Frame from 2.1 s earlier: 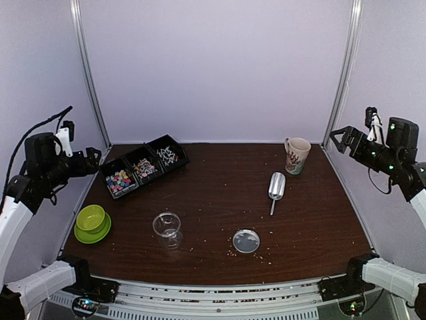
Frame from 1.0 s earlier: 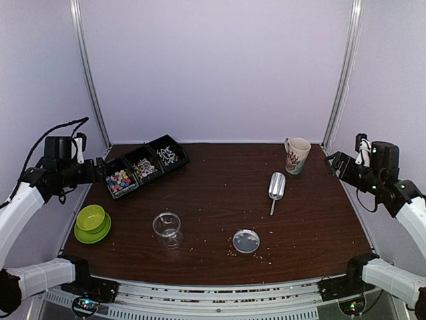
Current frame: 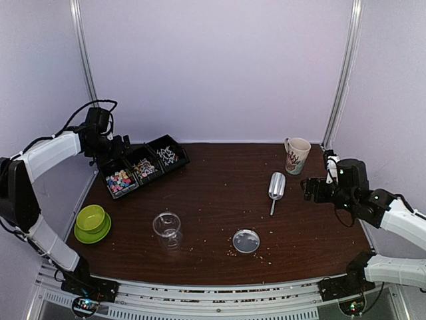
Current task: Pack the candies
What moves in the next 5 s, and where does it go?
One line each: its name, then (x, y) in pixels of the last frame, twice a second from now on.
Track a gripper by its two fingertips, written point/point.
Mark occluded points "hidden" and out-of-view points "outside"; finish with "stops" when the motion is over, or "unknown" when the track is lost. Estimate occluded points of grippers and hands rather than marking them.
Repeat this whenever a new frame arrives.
black three-compartment candy tray: (144, 166) (144, 166) (144, 166) (144, 166) (146, 166) (152, 167) (164, 170) (178, 174) stops
robot's left gripper: (110, 159)/(132, 151) (121, 161)/(142, 153) (124, 168)/(141, 161) (127, 169)/(141, 164) (130, 174)/(139, 170) (135, 176)/(140, 174) (148, 179)/(153, 177) (164, 185)/(175, 180) (158, 166)/(180, 155) (124, 158)/(149, 150) (113, 169)/(139, 167)
robot's right gripper: (301, 183)/(325, 183) (300, 183)/(324, 182) (299, 183)/(324, 182) (300, 182)/(324, 181) (300, 181)/(325, 181) (300, 181)/(325, 180) (300, 181)/(325, 180) (297, 186)/(321, 185) (281, 197)/(306, 192) (271, 197)/(296, 193) (264, 199)/(289, 195)

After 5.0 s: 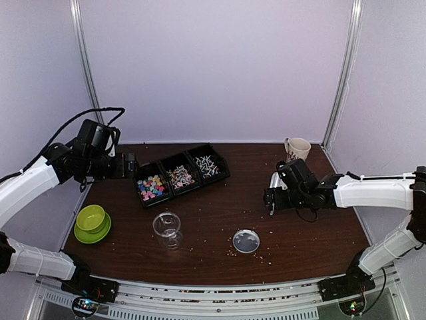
clear plastic jar: (168, 231) (168, 231) (168, 231) (168, 231) (168, 231) (168, 231) (168, 231) (168, 231) (168, 231) (174, 228) (195, 205)
metal scoop: (276, 189) (276, 189) (276, 189) (276, 189) (275, 189) (275, 189) (273, 188) (268, 187) (271, 186) (283, 164) (289, 161)
robot's left gripper: (113, 169)/(139, 167) (124, 198)/(147, 200) (133, 216)/(155, 222) (137, 216)/(157, 222) (148, 212)/(165, 217) (156, 207)/(166, 210) (157, 209)/(164, 212) (157, 212)/(160, 214) (160, 211)/(164, 214) (162, 215)/(163, 215) (178, 197)/(179, 198)
robot's right gripper: (264, 199)/(289, 195) (260, 202)/(283, 199) (262, 204)/(282, 203) (262, 203)/(276, 202) (265, 201)/(275, 200) (268, 201)/(274, 200) (267, 201)/(276, 201) (271, 202)/(272, 202) (275, 203)/(276, 202) (285, 182)/(287, 182) (294, 178)/(295, 177)

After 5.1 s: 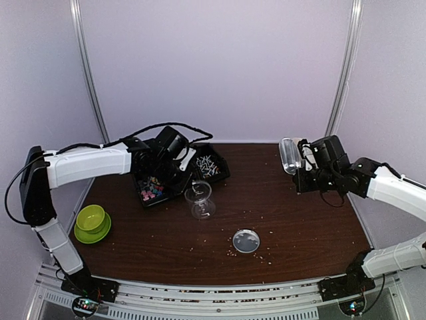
clear plastic jar: (200, 199) (219, 195) (228, 195) (229, 197) stops
metal scoop: (291, 160) (294, 161) (295, 162) (296, 161) (282, 165) (267, 169) (241, 178) (234, 186) (230, 189) stops
robot's left gripper: (189, 186)/(190, 186) (213, 177)/(214, 177) (221, 184)/(221, 184) (222, 183)/(224, 184) (214, 171)/(232, 181) (181, 130)/(208, 140) (190, 163)/(212, 174) (196, 160)/(216, 169) (203, 167)/(216, 173) (214, 178)/(216, 179) (214, 179)/(215, 179)
robot's right gripper: (294, 179)/(296, 178) (298, 180)/(300, 179) (300, 181)/(301, 181) (299, 181)/(301, 181) (296, 181)/(297, 180) (277, 188)/(278, 187) (252, 200)/(253, 199) (249, 203)/(250, 202) (248, 204)/(249, 202) (247, 204)/(249, 202) (243, 211)/(259, 187)

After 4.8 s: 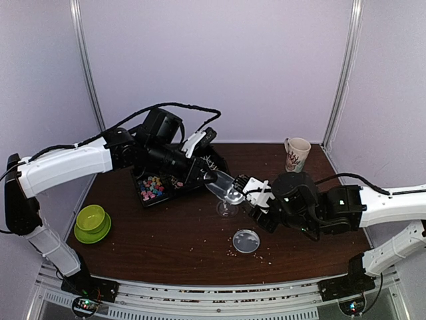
robot's right gripper: (244, 208)/(252, 195) (246, 213)/(266, 182) (246, 207)/(255, 190) (245, 208)/(250, 199) (247, 206)/(251, 198) (248, 203)/(250, 199) (247, 203)/(250, 196) (249, 203)/(253, 197) (250, 201)/(253, 197) (248, 202)/(251, 197) (248, 203)/(249, 201)

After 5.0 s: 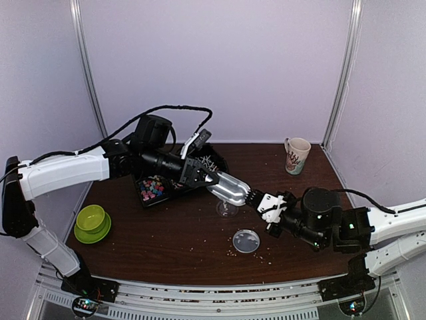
metal scoop: (232, 191) (232, 193) (233, 191) (233, 193) (231, 188) (216, 189) (199, 195) (203, 198) (207, 196) (209, 195) (213, 194)
robot's left gripper: (217, 182)/(218, 182) (210, 176)/(216, 177) (209, 177)/(215, 178) (211, 183)/(217, 183) (169, 156)/(187, 154) (137, 144)/(157, 140) (137, 147)/(152, 145) (142, 163)/(155, 161) (144, 166)/(154, 164) (145, 180)/(156, 178) (147, 183)/(158, 183)
robot's right gripper: (248, 203)/(250, 200) (249, 205)/(251, 202) (250, 204)/(251, 201) (250, 207)/(252, 204) (249, 200)/(251, 198) (234, 201)/(236, 199) (209, 207)/(210, 205) (211, 209)/(213, 207) (215, 206)/(217, 205) (217, 205)/(219, 204) (223, 202)/(224, 201)

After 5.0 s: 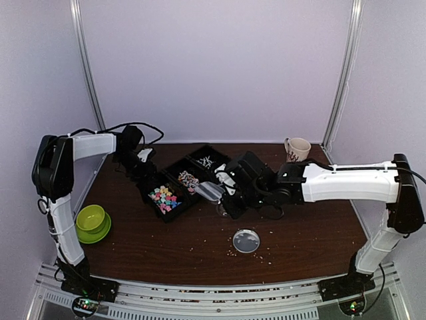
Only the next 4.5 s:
black three-compartment candy tray: (185, 181) (185, 181) (185, 181) (186, 181) (186, 177) (184, 187) (187, 188) (185, 190) (178, 195) (178, 199)
metal scoop: (213, 194) (217, 197) (219, 197) (219, 198) (220, 198) (215, 193) (212, 191) (211, 200) (207, 206) (197, 213)
robot's left gripper: (148, 183)/(159, 183) (154, 180)/(162, 181) (154, 181)/(160, 182) (155, 182)/(160, 183) (158, 184)/(160, 184) (155, 198)/(157, 198) (165, 204)/(167, 203) (166, 204)/(167, 203) (155, 203)/(156, 203) (154, 203)/(156, 203)
robot's right gripper: (223, 202)/(225, 200) (228, 204)/(230, 202) (231, 205)/(233, 203) (232, 205)/(234, 203) (233, 206)/(235, 204) (228, 196)/(230, 194) (224, 192)/(226, 190) (225, 201)/(226, 199) (221, 203)/(222, 201) (212, 210)/(213, 208)

